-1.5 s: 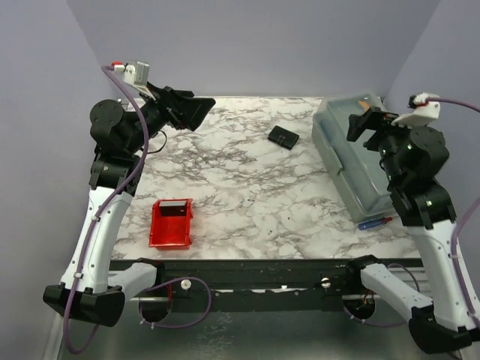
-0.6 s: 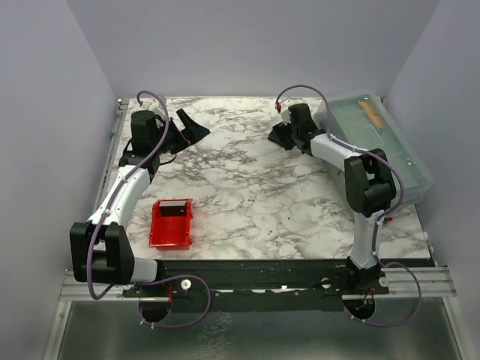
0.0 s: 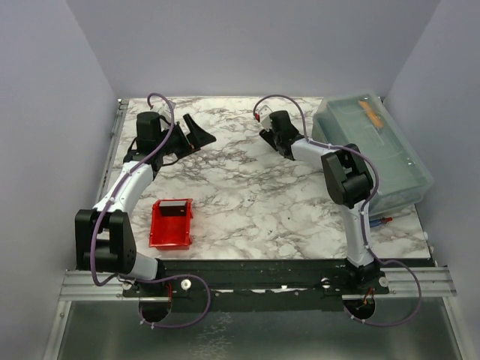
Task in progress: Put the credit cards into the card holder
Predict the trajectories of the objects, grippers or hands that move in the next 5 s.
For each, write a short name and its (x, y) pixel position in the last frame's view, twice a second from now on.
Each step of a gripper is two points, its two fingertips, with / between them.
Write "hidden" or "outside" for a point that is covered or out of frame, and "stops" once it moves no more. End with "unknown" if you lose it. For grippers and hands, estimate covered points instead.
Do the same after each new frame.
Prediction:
black card holder: (273, 139) (268, 160) (264, 182) (266, 195) (267, 199) stops
robot's left gripper: (199, 147)/(214, 138) (207, 155)/(219, 145) (221, 167)/(232, 156) (227, 170)/(237, 160) (256, 183)/(256, 183) (259, 191)/(259, 191) stops
robot's right gripper: (278, 140)/(289, 130) (276, 139)/(277, 139) (263, 178)/(264, 178) (268, 190)/(277, 192) (271, 187)/(282, 186) (267, 196)/(276, 193) (265, 196)/(275, 191) (270, 191)/(270, 191) (285, 184)/(285, 184) (265, 191)/(276, 186) (267, 194)/(273, 191)

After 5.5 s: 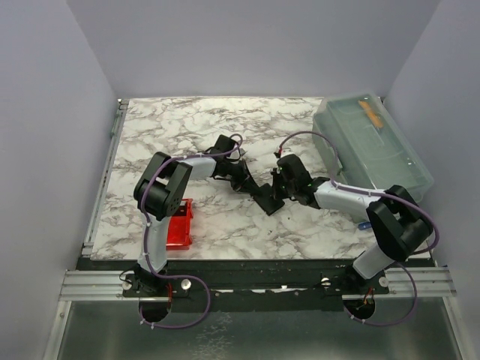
black card holder: (267, 199) (267, 199) (265, 198) (263, 199) (261, 200) (262, 203) stops
robot's left gripper: (260, 192)/(260, 192) (258, 192)/(261, 191) (244, 194)/(257, 188) (244, 200)/(259, 190) (246, 199)/(257, 191) (244, 203)/(247, 202) (241, 204)/(246, 203) (241, 205)/(245, 204) (242, 205)/(246, 204) (243, 205)/(248, 204) (243, 206)/(251, 204)
robot's right gripper: (274, 190)/(274, 190) (284, 188)/(284, 188) (274, 183)/(274, 183) (270, 183)/(270, 183) (273, 185)/(273, 185) (292, 197)/(296, 198) (270, 192)/(279, 194) (269, 204)/(279, 206) (267, 203)/(273, 205) (259, 201)/(264, 203) (253, 205)/(258, 206)

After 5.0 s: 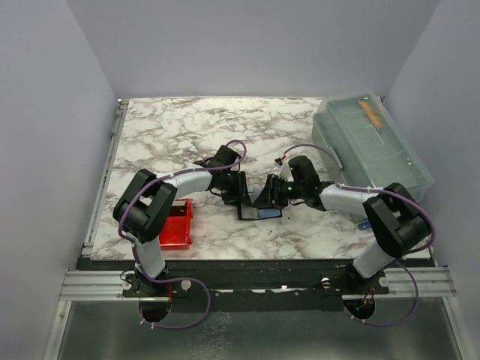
robot's left gripper: (243, 206)/(251, 204) (242, 206)/(253, 204) (226, 203)/(244, 201) (228, 190)/(246, 189) (242, 205)/(254, 203) (238, 207)/(253, 204) (190, 184)/(208, 172) (169, 203)/(182, 181) (169, 215)/(180, 192) (172, 210)/(180, 187) (174, 206)/(179, 190)
robot's right gripper: (253, 204)/(258, 206) (251, 204)/(258, 205) (251, 202)/(258, 204) (252, 202)/(259, 204) (279, 206)/(289, 207) (266, 198)/(272, 198) (268, 202)/(280, 201) (264, 186)/(286, 183) (266, 185)/(288, 182) (265, 189)/(287, 186) (264, 190)/(286, 188)

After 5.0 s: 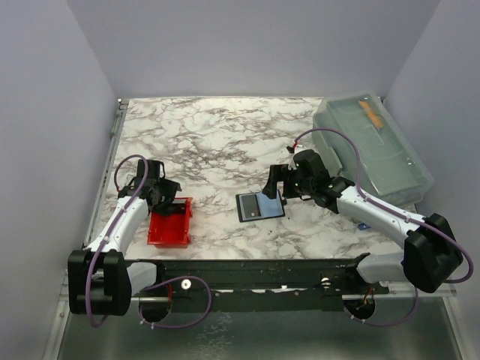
black credit card: (173, 209) (173, 207) (173, 205) (173, 203) (173, 201) (173, 186) (217, 167) (262, 177) (267, 175) (266, 174) (261, 185)
robot's left gripper: (174, 206)/(179, 190) (174, 204)/(177, 193) (175, 201)/(176, 198) (175, 203)/(176, 201) (174, 200)/(174, 200) (170, 186)/(170, 186) (246, 179)/(246, 179) (256, 179)/(256, 179) (260, 177)/(260, 177) (261, 176)/(261, 176) (254, 179)/(254, 179)
robot's right gripper: (264, 190)/(286, 188) (264, 191)/(286, 189) (264, 191)/(285, 189) (263, 192)/(285, 190) (262, 194)/(284, 192) (261, 191)/(282, 188) (256, 190)/(274, 187) (262, 177)/(270, 177) (269, 176)/(269, 176) (269, 174)/(269, 174) (270, 178)/(282, 179)

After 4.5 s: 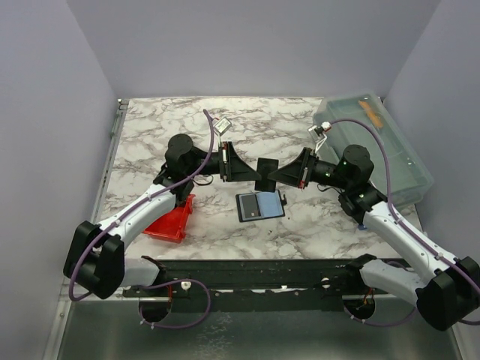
black credit card: (266, 174) (260, 186) (254, 198) (252, 205) (252, 208) (254, 208) (254, 208) (254, 210) (253, 211) (250, 207) (247, 203)
robot's left gripper: (261, 176)/(261, 176) (253, 181)/(253, 181) (246, 203)/(246, 203) (250, 203)/(250, 203) (249, 208)/(249, 208) (250, 208)/(250, 208) (252, 208)/(252, 208) (251, 211)/(251, 211) (251, 211)/(251, 211) (251, 204)/(251, 204) (251, 203)/(251, 203)
robot's right gripper: (269, 174)/(269, 174) (269, 181)/(281, 182) (272, 200)/(284, 200) (276, 203)/(284, 203) (277, 203)/(282, 203) (278, 203)/(282, 203) (278, 203)/(282, 203) (276, 202)/(280, 202) (276, 202)/(280, 202) (274, 202)/(277, 202) (273, 202)/(275, 202)

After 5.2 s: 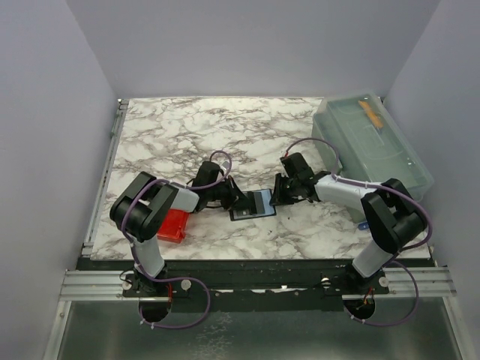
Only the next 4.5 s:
black credit card: (246, 202) (252, 202) (255, 203) (256, 204) (256, 205) (256, 205) (256, 204) (253, 201) (238, 203) (235, 204)
robot's left gripper: (253, 204)/(253, 204) (251, 205)/(256, 202) (256, 205)/(263, 202) (247, 207)/(261, 204) (249, 206)/(251, 206) (246, 208)/(247, 208) (246, 208)/(247, 208) (245, 208)/(248, 207) (224, 192)/(232, 188) (201, 185)/(214, 179)
robot's right gripper: (271, 204)/(273, 204) (270, 205)/(272, 205) (270, 205)/(272, 206) (270, 208)/(275, 209) (263, 206)/(269, 207) (259, 204)/(266, 206) (258, 206)/(264, 208) (252, 204)/(257, 205) (241, 197)/(248, 199) (225, 200)/(236, 202)

